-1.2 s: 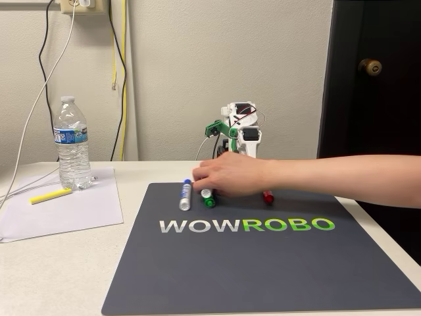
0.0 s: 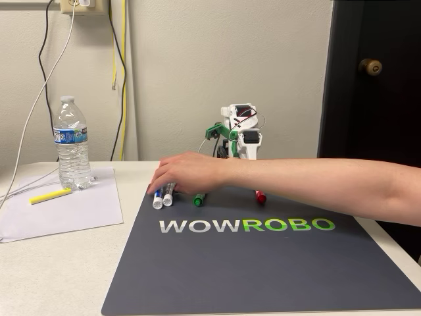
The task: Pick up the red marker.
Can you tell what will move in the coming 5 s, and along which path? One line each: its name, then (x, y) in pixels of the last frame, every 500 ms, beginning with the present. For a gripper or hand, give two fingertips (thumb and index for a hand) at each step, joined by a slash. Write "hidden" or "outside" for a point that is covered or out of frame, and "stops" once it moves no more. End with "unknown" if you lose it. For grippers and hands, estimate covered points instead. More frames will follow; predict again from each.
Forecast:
red marker: (259, 188) (259, 188) (259, 188) (264, 188) (275, 188) (299, 174) (314, 188) (311, 188) stops
green marker: (201, 191) (246, 190) (290, 189) (308, 189) (306, 188) (309, 188) (306, 188) (303, 188) (303, 188) (303, 188) (296, 188)
black marker: (170, 191) (174, 191) (178, 191) stops
white robot gripper: (249, 180)/(252, 182) (253, 167)/(256, 168) (256, 155)/(260, 154) (256, 158)/(264, 158) (253, 173)/(268, 173) (250, 176)/(266, 176) (253, 169)/(270, 168) (264, 161)/(282, 160) (277, 170)/(297, 168) (290, 179)/(313, 176) (297, 184)/(321, 181)
human hand: (174, 189)/(147, 193) (233, 188)/(207, 192) (292, 187)/(267, 192) (306, 184)/(285, 188) (287, 182)/(274, 184) (303, 167)/(293, 168) (323, 178)/(314, 176) outside outside outside outside

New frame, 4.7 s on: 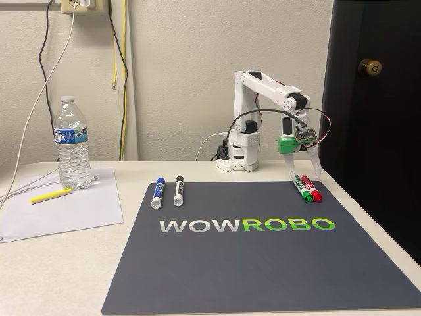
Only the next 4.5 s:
red marker: (311, 188) (310, 188) (310, 188) (308, 188) (302, 188) (300, 183) (307, 187) (309, 191) (303, 181) (304, 159)
green marker: (303, 188) (291, 188) (280, 188) (264, 188) (239, 188) (216, 188) (199, 188) (189, 188) stops
white robot gripper: (295, 183)/(319, 179) (298, 185)/(322, 182) (301, 188)/(325, 186) (298, 191)/(322, 189) (295, 193)/(310, 191) (295, 193)/(306, 191) (295, 193)/(314, 191) (295, 193)/(315, 191) (299, 184)/(309, 182) (308, 161)/(315, 158)

